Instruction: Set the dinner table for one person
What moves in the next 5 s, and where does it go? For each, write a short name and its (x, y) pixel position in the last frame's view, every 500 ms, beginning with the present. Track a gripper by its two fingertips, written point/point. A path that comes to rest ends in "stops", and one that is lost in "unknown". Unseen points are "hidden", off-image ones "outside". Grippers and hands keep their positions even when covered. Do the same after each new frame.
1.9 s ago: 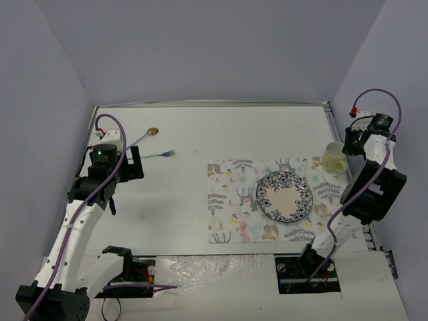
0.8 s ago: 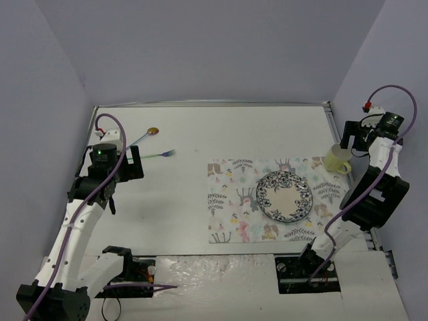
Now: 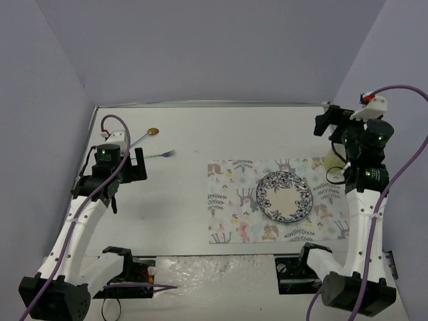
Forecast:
iridescent fork: (152, 156) (152, 156) (152, 156) (152, 157) (158, 165) (169, 177) (202, 185) (229, 195) (233, 199) stops
left gripper: (138, 148)/(108, 149) (159, 135)/(134, 130) (170, 134)/(150, 126) (169, 144)/(159, 138) (170, 155)/(166, 153) (175, 167)/(172, 166) (205, 174)/(201, 174) (231, 184)/(227, 184) (235, 189)/(231, 189) stops
right gripper: (316, 134)/(347, 146) (280, 151)/(308, 168) (264, 160)/(292, 179) (263, 164)/(292, 183) (264, 167)/(292, 187) (266, 171)/(294, 192) (271, 174)/(297, 196) (274, 176)/(300, 199) stops

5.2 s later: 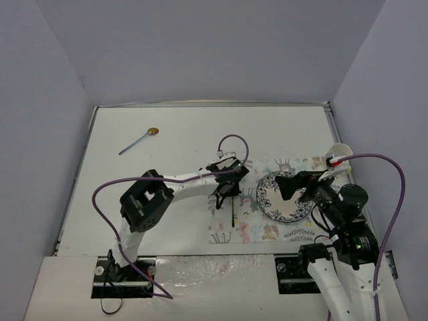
iridescent spoon: (140, 140) (140, 140) (140, 140) (140, 140) (140, 140) hidden hidden hidden hidden hidden (168, 127)
left gripper: (235, 190)/(229, 190) (238, 190)/(226, 189) (235, 179)/(218, 177) (229, 160)/(208, 156) (179, 127)/(153, 125) (170, 131)/(147, 126) (161, 135)/(141, 126) (154, 136)/(141, 128) (150, 135)/(145, 131) (151, 126)/(147, 124) (170, 112)/(166, 112)
right gripper: (276, 177)/(300, 201) (276, 177)/(300, 201) (275, 178)/(300, 202) (275, 179)/(300, 203) (275, 179)/(300, 203) (274, 179)/(299, 202) (273, 179)/(299, 201) (272, 179)/(298, 201) (272, 179)/(298, 201) (271, 178)/(297, 199) (257, 175)/(281, 192)

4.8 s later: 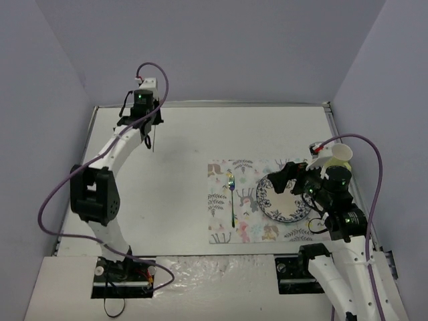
iridescent spoon: (156, 122) (191, 139) (216, 153) (221, 157) (224, 159) (226, 161) (232, 167) (267, 163) (299, 176) (322, 187) (326, 190)
left gripper: (159, 105)/(155, 105) (192, 127)/(188, 125) (216, 144)/(213, 141) (219, 148)/(217, 145) (222, 150)/(219, 147) (224, 152)/(207, 139) (221, 152)/(195, 132) (181, 135)/(151, 129) (161, 144)/(131, 141) (151, 155)/(121, 153) (150, 155)/(120, 154)
right gripper: (267, 176)/(294, 194) (236, 174)/(255, 188) (215, 170)/(228, 182) (217, 162)/(227, 172) (220, 160)/(226, 164) (224, 161)/(228, 162) (229, 166)/(234, 167) (264, 163)/(269, 163) (296, 175)/(301, 175) (319, 186)/(324, 186) (323, 188)/(328, 188)

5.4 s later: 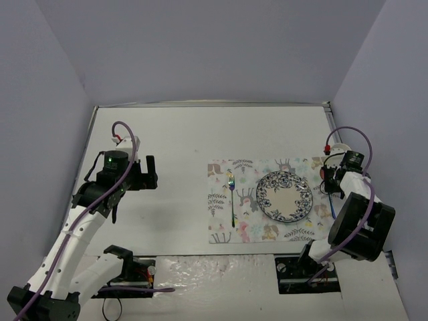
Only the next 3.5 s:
left gripper: (150, 156)/(120, 154) (150, 156)/(120, 154) (150, 155)/(120, 154) (148, 155)/(116, 154) (132, 155)/(93, 158) (114, 160)/(66, 168) (107, 174)/(57, 185) (112, 181)/(64, 191)
right gripper: (326, 190)/(330, 189) (324, 192)/(329, 191) (323, 191)/(332, 191) (333, 167)/(357, 169) (344, 158)/(381, 165) (354, 165)/(397, 174) (357, 187)/(398, 197) (358, 193)/(399, 206)

